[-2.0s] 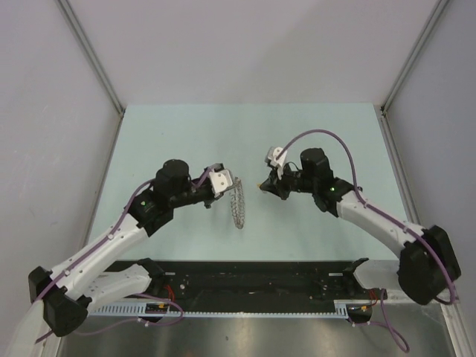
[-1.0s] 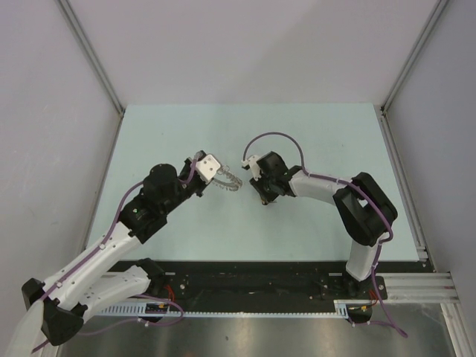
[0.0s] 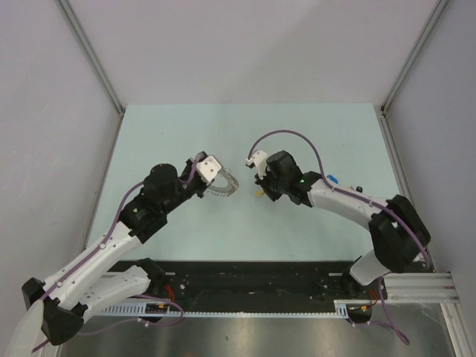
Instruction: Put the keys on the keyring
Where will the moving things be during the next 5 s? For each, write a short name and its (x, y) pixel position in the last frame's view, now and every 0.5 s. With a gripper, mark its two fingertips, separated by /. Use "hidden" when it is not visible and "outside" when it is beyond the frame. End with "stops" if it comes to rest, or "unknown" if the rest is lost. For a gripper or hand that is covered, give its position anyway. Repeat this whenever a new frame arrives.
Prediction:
metal disc with keyrings: (220, 181) (231, 193) (235, 206) (249, 211) (251, 212) (246, 213) (251, 213) (251, 213) (248, 213) stops
key with yellow tag: (260, 193) (264, 195) (262, 199) (257, 203) stops
robot's left gripper: (217, 167)/(217, 167) (227, 177)/(227, 177) (237, 195)/(237, 195) (244, 200)/(244, 200) stops
robot's right gripper: (265, 189)/(265, 189) (267, 182)/(267, 182) (264, 190)/(264, 190) (258, 198)/(258, 198) stops

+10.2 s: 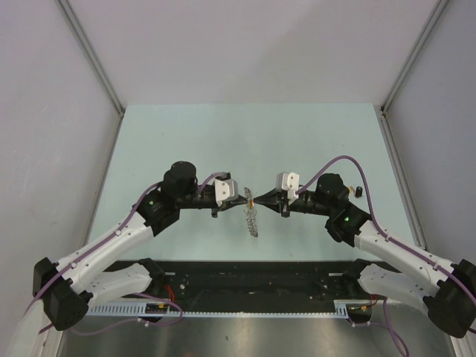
robot's left gripper: (247, 201)/(247, 201) (248, 203)/(248, 203) (249, 204)/(249, 204) (250, 205)/(250, 205) (250, 204)/(250, 204) (248, 201)/(248, 201) (249, 196)/(249, 196) (249, 194)/(249, 194) stops

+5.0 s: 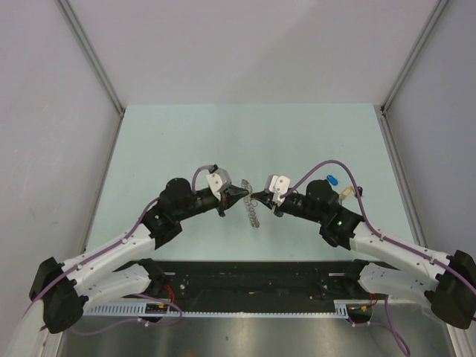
metal disc with keyrings: (250, 203) (250, 213) (250, 215) (252, 223) (253, 225) (250, 221) (247, 210) (250, 207) (248, 212) (242, 196) (241, 177)
key with yellow tag: (251, 199) (253, 201) (260, 208) (259, 216) (260, 218) (258, 217) (253, 207) (256, 201) (258, 207) (250, 188) (241, 179)
robot's left gripper: (248, 191)/(248, 191) (248, 183)/(251, 191) (250, 189)/(252, 199) (247, 201)/(247, 211) (249, 206)/(249, 211) (250, 209)/(250, 209) (250, 195)/(250, 195) (250, 191)/(250, 193) (243, 183)/(248, 199) (205, 161)/(227, 183) (170, 172)/(198, 182)
robot's right gripper: (251, 195)/(251, 195) (254, 197)/(254, 197) (256, 200)/(256, 200) (255, 207)/(255, 207) (254, 210)/(254, 210) (255, 209)/(255, 209) (255, 203)/(255, 203) (254, 199)/(254, 199) (254, 204)/(254, 204) (245, 182)/(245, 182) (243, 160)/(243, 160)

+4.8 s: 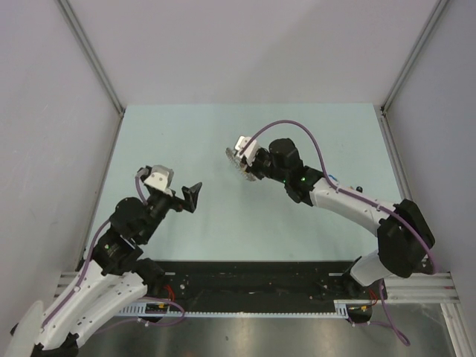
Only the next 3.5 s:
metal disc with keyrings: (240, 164) (244, 200) (246, 221) stops
key with yellow tag: (245, 169) (235, 198) (229, 221) (229, 226) stops
robot's left gripper: (172, 170)/(200, 181) (171, 173)/(198, 183) (161, 173)/(190, 181) (152, 174)/(181, 180) (146, 176)/(176, 180) (129, 180)/(159, 181) (125, 182)/(154, 181) (125, 182)/(154, 180)
robot's right gripper: (242, 160)/(242, 160) (239, 183)/(239, 183) (232, 215)/(232, 215) (236, 205)/(248, 195) (298, 197)/(320, 199) (368, 193)/(387, 207) (398, 194)/(416, 211) (403, 203)/(418, 225)

